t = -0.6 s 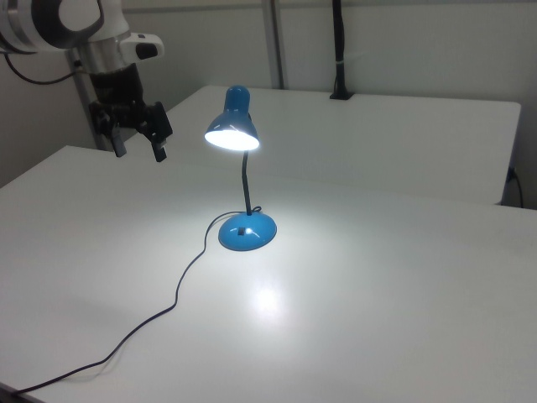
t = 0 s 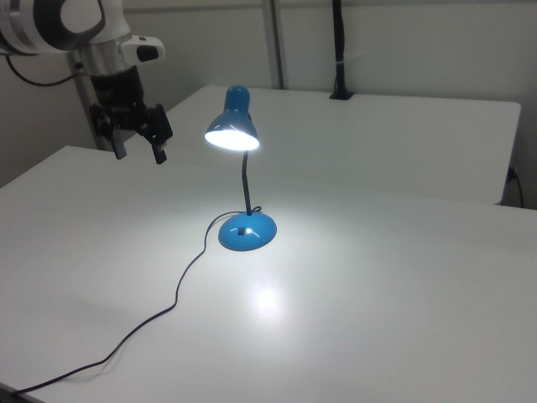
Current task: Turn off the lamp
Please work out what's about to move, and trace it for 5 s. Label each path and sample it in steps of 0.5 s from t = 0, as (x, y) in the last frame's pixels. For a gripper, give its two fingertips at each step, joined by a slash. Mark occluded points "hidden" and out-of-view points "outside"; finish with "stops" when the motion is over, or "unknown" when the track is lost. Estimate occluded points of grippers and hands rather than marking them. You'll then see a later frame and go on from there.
gripper: (162, 161)/(126, 157) (156, 166)/(133, 164) (145, 168)/(145, 168) (170, 174)/(169, 174) (209, 196)/(209, 196) (234, 219)/(233, 219) (245, 230)/(244, 230) (242, 228)/(241, 227) (240, 230)/(240, 230) stops

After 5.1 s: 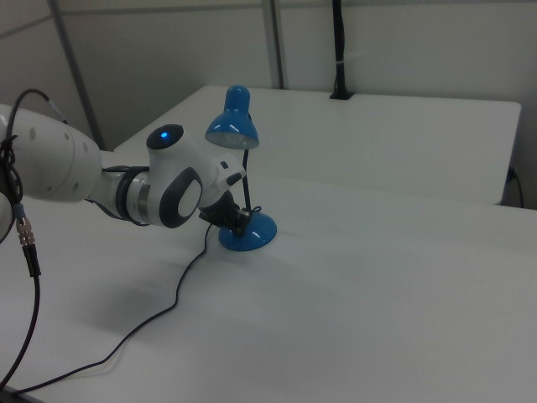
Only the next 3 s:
gripper: (241, 233)/(241, 233) (240, 243)/(240, 243) (232, 240)/(231, 240) (201, 221)/(201, 221) (174, 189)/(172, 189) (167, 170)/(141, 169) (161, 161)/(125, 161)

